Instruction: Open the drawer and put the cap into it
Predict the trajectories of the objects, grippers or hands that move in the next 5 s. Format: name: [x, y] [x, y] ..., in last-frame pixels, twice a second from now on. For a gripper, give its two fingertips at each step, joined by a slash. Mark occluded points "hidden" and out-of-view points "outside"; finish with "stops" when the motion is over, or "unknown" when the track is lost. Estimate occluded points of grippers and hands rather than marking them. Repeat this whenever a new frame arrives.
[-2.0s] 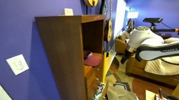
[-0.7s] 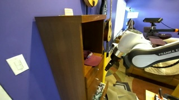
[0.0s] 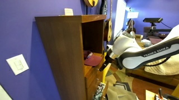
wooden drawer with metal knob: [89, 71] [89, 71] [89, 71] [89, 71] [90, 71] [93, 72] [96, 73] stops
gripper: [104, 65]/[101, 70] [103, 66]/[99, 71] [100, 69]/[98, 71] [99, 70]/[98, 71] [100, 70]/[99, 71] [105, 71]/[105, 72] [112, 74]/[111, 76] [117, 68]/[116, 74] [118, 57]/[116, 63] [111, 55]/[108, 60] [107, 59]/[104, 64]

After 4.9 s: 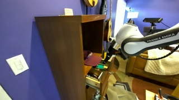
maroon baseball cap: [90, 58] [90, 58] [90, 58] [90, 58] [90, 58] [90, 58] [90, 59] [90, 59] [92, 60] [95, 60] [97, 61]
gripper: [107, 58]/[104, 63] [109, 62]/[106, 68] [111, 64]/[109, 70] [113, 63]/[110, 69] [112, 55]/[109, 60] [103, 46]/[99, 50] [97, 49]/[92, 53] [93, 53]/[89, 58] [95, 56]/[91, 61] [100, 58]/[97, 63] [107, 61]/[104, 67]

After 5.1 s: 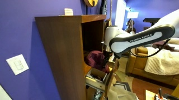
maroon baseball cap: [97, 61] [98, 61] [98, 61] [98, 61] [100, 63] [103, 64] [105, 64] [107, 65] [107, 65] stops
wooden drawer with metal knob: [100, 75] [100, 75] [100, 75] [101, 75] [103, 76] [105, 77] [106, 77] stops
gripper: [107, 62]/[104, 67] [108, 59]/[105, 65] [110, 59]/[107, 65] [112, 64]/[110, 70] [115, 65]/[114, 72] [118, 66]/[118, 73] [120, 67]/[120, 74] [119, 65]/[118, 71] [111, 54]/[109, 59] [106, 51]/[102, 55] [101, 59]/[99, 61]

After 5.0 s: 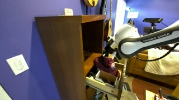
maroon baseball cap: [107, 66] [107, 69] [107, 69] stops
gripper: [101, 59]/[99, 61] [102, 65]/[102, 65] [104, 64]/[102, 66] [107, 56]/[103, 61] [105, 53]/[101, 58] [101, 57]/[97, 62] [102, 61]/[98, 66] [103, 63]/[100, 68] [106, 59]/[102, 63] [116, 60]/[113, 65] [126, 63]/[125, 69]

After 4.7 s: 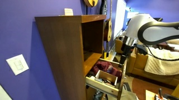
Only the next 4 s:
maroon baseball cap: [107, 70] [107, 70] [104, 69] [100, 68] [97, 66] [96, 66] [94, 65] hidden hidden
wooden drawer with metal knob: [107, 78] [107, 78] [104, 77] [101, 75] [97, 73] [94, 72] [91, 71] [89, 71] [89, 71]
gripper: [122, 61]/[120, 67] [129, 65]/[128, 72] [127, 67]/[125, 74] [120, 64]/[117, 70] [115, 62]/[111, 67] [112, 62]/[107, 66] [109, 61]/[104, 64] [107, 60]/[102, 64] [112, 57]/[107, 60]

